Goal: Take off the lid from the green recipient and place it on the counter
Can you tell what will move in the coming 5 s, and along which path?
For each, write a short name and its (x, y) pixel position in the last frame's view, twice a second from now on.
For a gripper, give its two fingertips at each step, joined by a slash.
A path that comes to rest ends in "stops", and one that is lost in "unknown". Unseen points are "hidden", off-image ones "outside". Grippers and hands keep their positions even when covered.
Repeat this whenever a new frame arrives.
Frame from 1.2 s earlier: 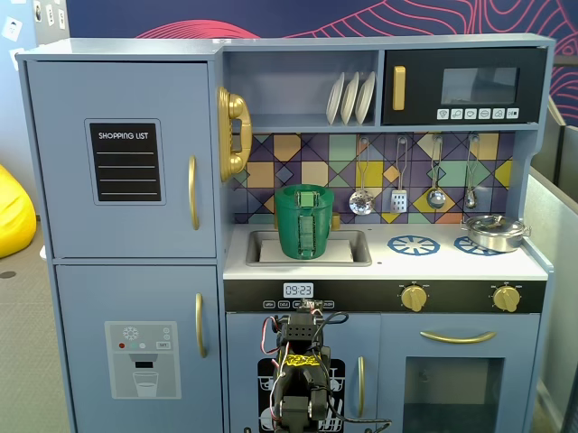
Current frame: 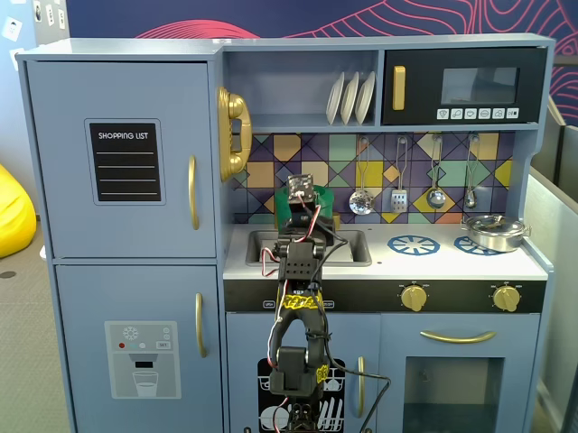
green round lid: (304, 197) (304, 197) (304, 197) (304, 197) (304, 197) (304, 197) (353, 182) (392, 188) (401, 225) (404, 254) (405, 257)
black robot gripper: (297, 215)/(311, 215) (299, 210)/(315, 210) (300, 205)/(318, 205) (302, 200)/(322, 200) (300, 200)/(319, 200) (299, 200)/(315, 200) (341, 188)/(356, 189) (374, 195)/(390, 197) (382, 230)/(398, 232) (386, 256)/(402, 259) (383, 254)/(402, 257)

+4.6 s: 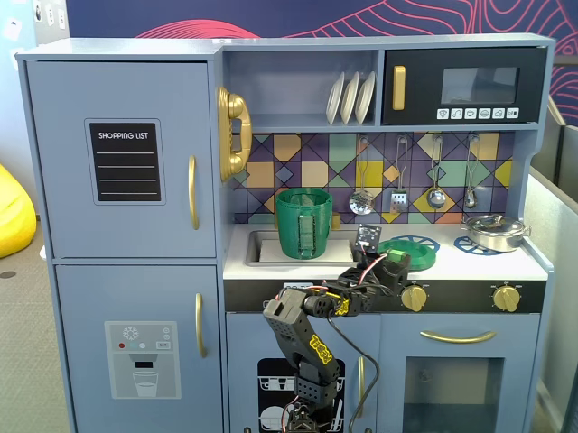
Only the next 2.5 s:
black robot gripper: (387, 257)/(405, 260) (381, 253)/(401, 256) (326, 262)/(340, 264) (303, 291)/(312, 292) (299, 323)/(305, 323) (302, 336)/(307, 336)

